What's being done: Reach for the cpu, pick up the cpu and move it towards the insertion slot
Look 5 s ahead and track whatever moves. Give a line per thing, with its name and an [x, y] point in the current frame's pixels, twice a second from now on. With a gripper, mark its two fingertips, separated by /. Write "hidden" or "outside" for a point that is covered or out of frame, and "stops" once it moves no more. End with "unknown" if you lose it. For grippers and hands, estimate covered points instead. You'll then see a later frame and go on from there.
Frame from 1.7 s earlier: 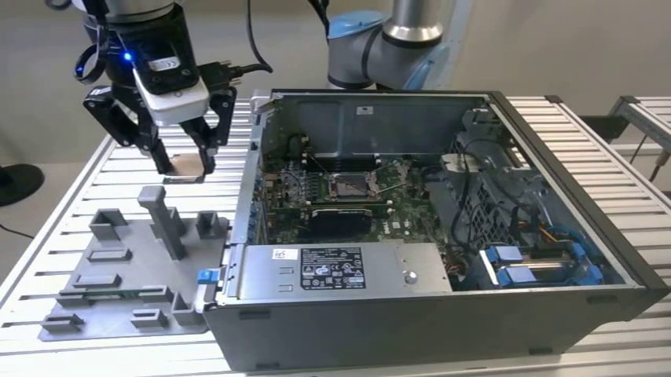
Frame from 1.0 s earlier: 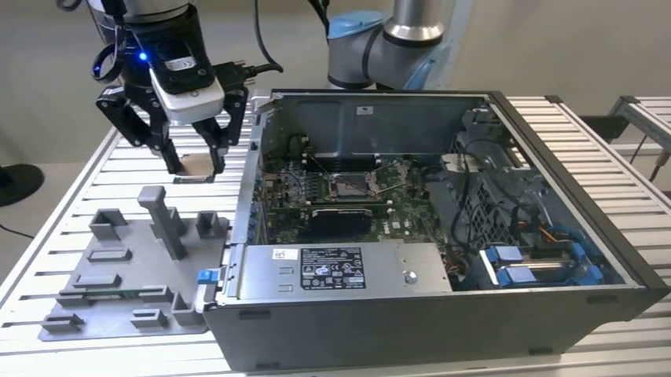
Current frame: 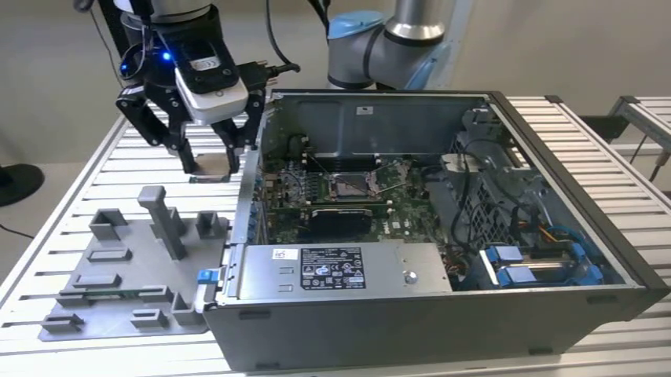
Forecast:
square CPU chip: [211, 167] [216, 166] [221, 165] [225, 165] [231, 165] [237, 165] [242, 164] [246, 164] [250, 164] [255, 164] [258, 164]
gripper: [214, 171]/[214, 171] [220, 171]/[220, 171] [225, 171]/[225, 171] [230, 171]/[230, 171] [235, 171]/[235, 171] [241, 171]/[241, 171] [246, 170]/[246, 170] [251, 170]/[251, 170] [255, 170]/[255, 170] stops

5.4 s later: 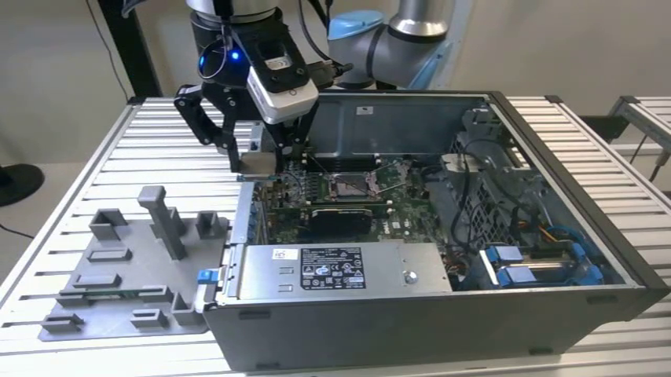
square CPU chip: [258, 164] [260, 164] [267, 164] [277, 163] [286, 163] [295, 163] [304, 163] [312, 162] [321, 162] [330, 162] [337, 162]
gripper: [260, 170]/[260, 170] [260, 170]/[260, 170] [267, 170]/[267, 170] [277, 170]/[277, 170] [287, 170]/[287, 170] [295, 169]/[295, 169] [304, 169]/[304, 169] [313, 169]/[313, 169] [321, 169]/[321, 169] [329, 169]/[329, 169] [336, 169]/[336, 169]

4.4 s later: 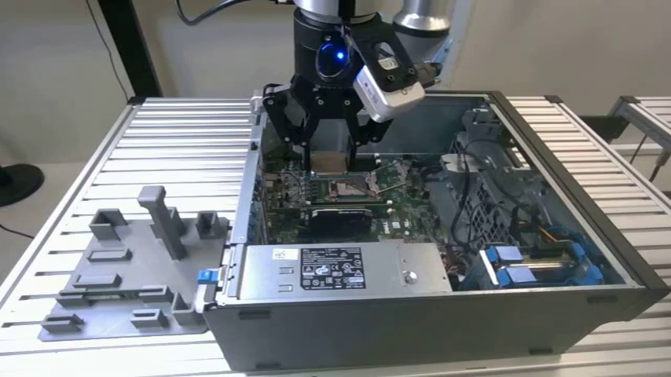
square CPU chip: [328, 162] [335, 162] [342, 162] [349, 161] [355, 161] [361, 161] [366, 161] [369, 161] [372, 161] stops
gripper: [327, 169]/[327, 169] [334, 169]/[334, 169] [342, 169]/[342, 169] [348, 168]/[348, 168] [354, 168]/[354, 168] [359, 168]/[359, 168] [365, 168]/[365, 168] [368, 168]/[368, 168] [371, 168]/[371, 168] stops

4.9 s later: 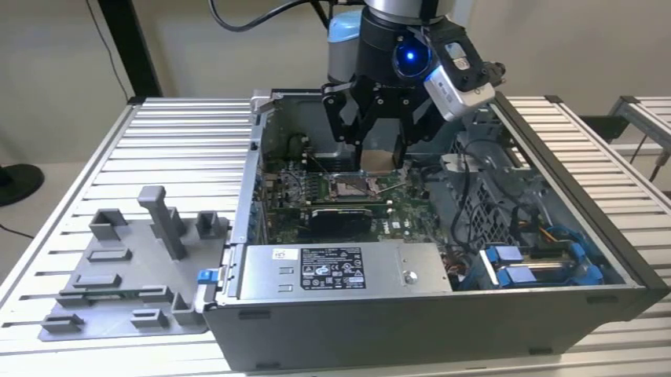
square CPU chip: [377, 161] [377, 160] [376, 158] [375, 156] [374, 153] [374, 151] [372, 149] [371, 146] stops
gripper: [375, 168]/[375, 168] [375, 167]/[375, 167] [374, 166]/[374, 166] [373, 163]/[373, 163] [372, 160]/[372, 160] [372, 157]/[372, 157] [371, 155]/[371, 155] [370, 153]/[370, 153] stops

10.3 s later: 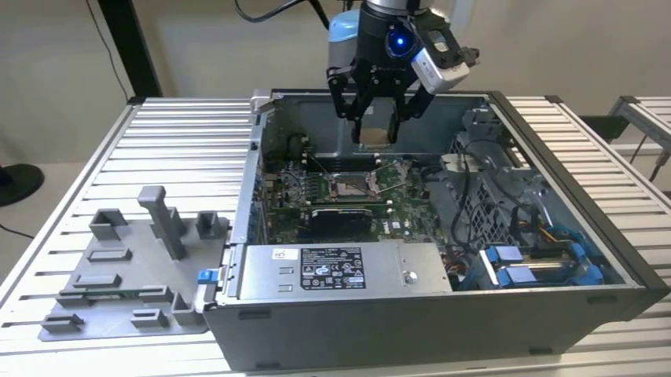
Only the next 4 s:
square CPU chip: [373, 137] [371, 131] [369, 127] [368, 123] [367, 121] [366, 119] [363, 116] stops
gripper: [372, 142]/[372, 142] [370, 135]/[370, 135] [368, 129]/[368, 129] [366, 126]/[366, 126] [365, 123]/[365, 123] [364, 120]/[364, 120] [362, 118]/[362, 118] stops

